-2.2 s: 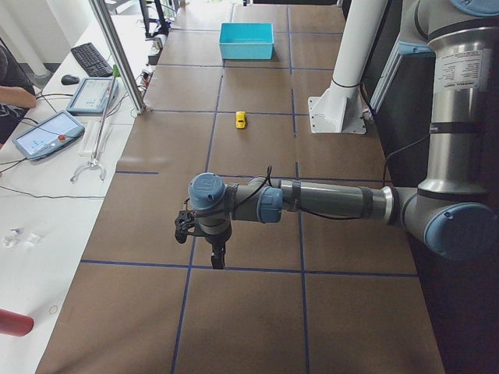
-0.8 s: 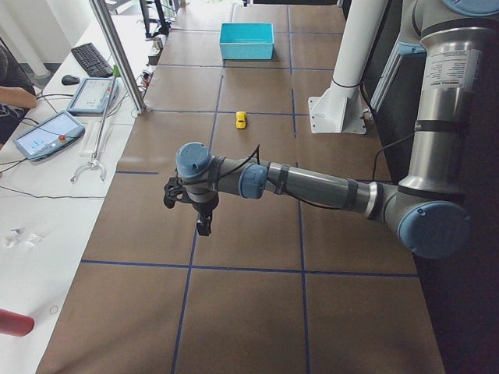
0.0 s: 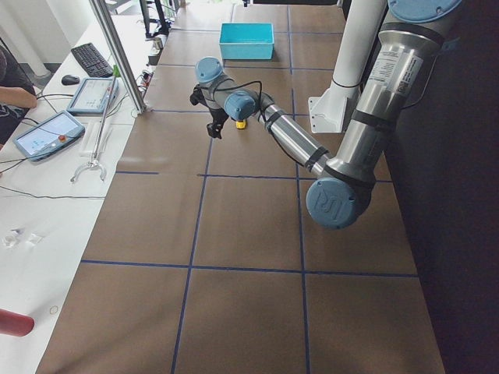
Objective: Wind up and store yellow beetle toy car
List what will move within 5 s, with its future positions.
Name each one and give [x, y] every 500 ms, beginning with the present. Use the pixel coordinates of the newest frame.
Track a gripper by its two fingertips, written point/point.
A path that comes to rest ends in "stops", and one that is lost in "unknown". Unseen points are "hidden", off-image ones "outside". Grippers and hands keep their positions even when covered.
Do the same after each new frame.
yellow beetle toy car: [241, 120] [241, 120] [241, 120] [241, 120] [241, 120] [241, 120] [241, 120] [241, 120] [241, 117] [240, 113] [240, 109]
robot's left gripper: [220, 138]/[233, 122] [244, 104]/[260, 93] [248, 87]/[265, 81] [240, 92]/[258, 92] [234, 103]/[252, 106] [230, 106]/[247, 108] [231, 109]/[248, 111] [233, 113]/[250, 115] [233, 115]/[247, 116] [233, 114]/[243, 115] [235, 104]/[245, 105]

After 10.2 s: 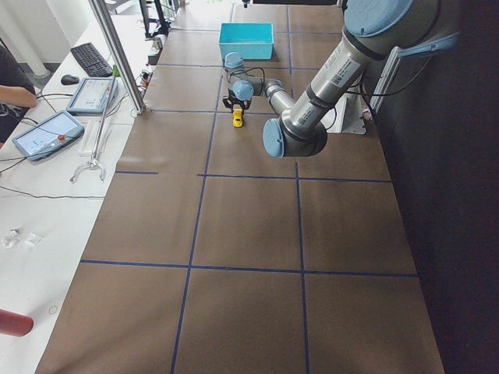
yellow beetle toy car: [238, 118] [237, 121] [236, 124] [236, 127] [235, 130] [235, 129] [237, 111] [240, 84] [241, 69] [242, 63] [242, 63]
robot's left gripper: [233, 113]/[243, 114] [233, 117]/[242, 118] [233, 121]/[242, 121] [232, 124]/[242, 124] [232, 126]/[241, 127] [231, 126]/[241, 127] [227, 125]/[243, 127] [227, 125]/[244, 127] [226, 126]/[243, 127] [213, 137]/[231, 136] [196, 151]/[216, 149]
robot's right gripper: [244, 7]/[247, 0] [244, 7]/[247, 0] [244, 7]/[247, 0] [244, 7]/[247, 0] [244, 7]/[247, 0] [244, 7]/[247, 0] [244, 7]/[247, 0] [244, 7]/[247, 0] [245, 10]/[247, 4] [243, 13]/[244, 6] [236, 16]/[234, 8]

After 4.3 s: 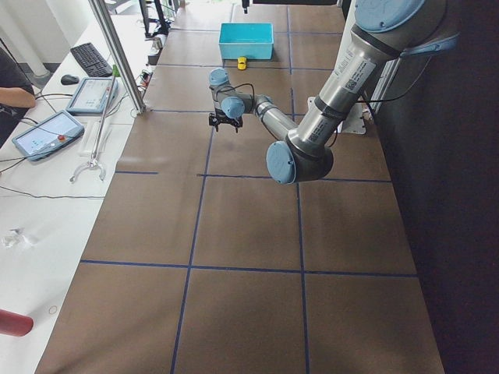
robot's left gripper: [219, 132]/[236, 132] [202, 146]/[221, 145] [192, 168]/[212, 163] [187, 204]/[206, 191] [194, 249]/[203, 227] [186, 260]/[189, 235] [182, 262]/[184, 237] [184, 266]/[186, 240] [187, 271]/[188, 244] [189, 275]/[190, 248] [190, 277]/[190, 249]
robot's right gripper: [245, 13]/[246, 6] [238, 14]/[237, 7] [236, 20]/[230, 13] [240, 24]/[227, 19] [246, 34]/[231, 31] [250, 44]/[235, 43] [254, 50]/[239, 51] [255, 54]/[240, 55] [252, 55]/[238, 55] [249, 57]/[235, 57] [250, 59]/[235, 59]

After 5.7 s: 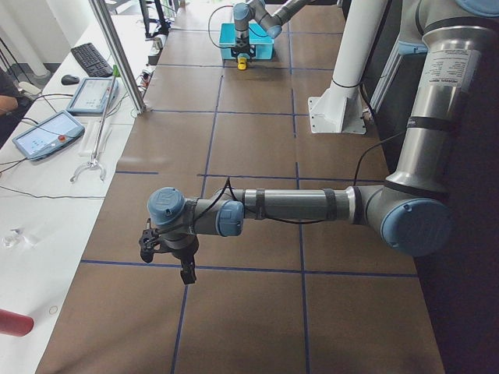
yellow beetle toy car: [242, 63] [239, 59] [239, 53] [243, 42] [247, 31] [248, 32] [249, 38] hidden hidden hidden hidden
robot's left gripper: [194, 279]/[194, 252] [196, 279]/[196, 252] [195, 280]/[197, 252] [195, 281]/[198, 253] [201, 285]/[203, 257] [200, 284]/[202, 256] stops
robot's right gripper: [250, 62]/[237, 62] [244, 64]/[237, 64] [240, 52]/[232, 52] [244, 29]/[236, 28] [251, 24]/[243, 24] [249, 36]/[242, 36] [252, 44]/[245, 44] [253, 44]/[243, 44] [252, 36]/[238, 35] [246, 13]/[235, 8] [240, 6]/outside

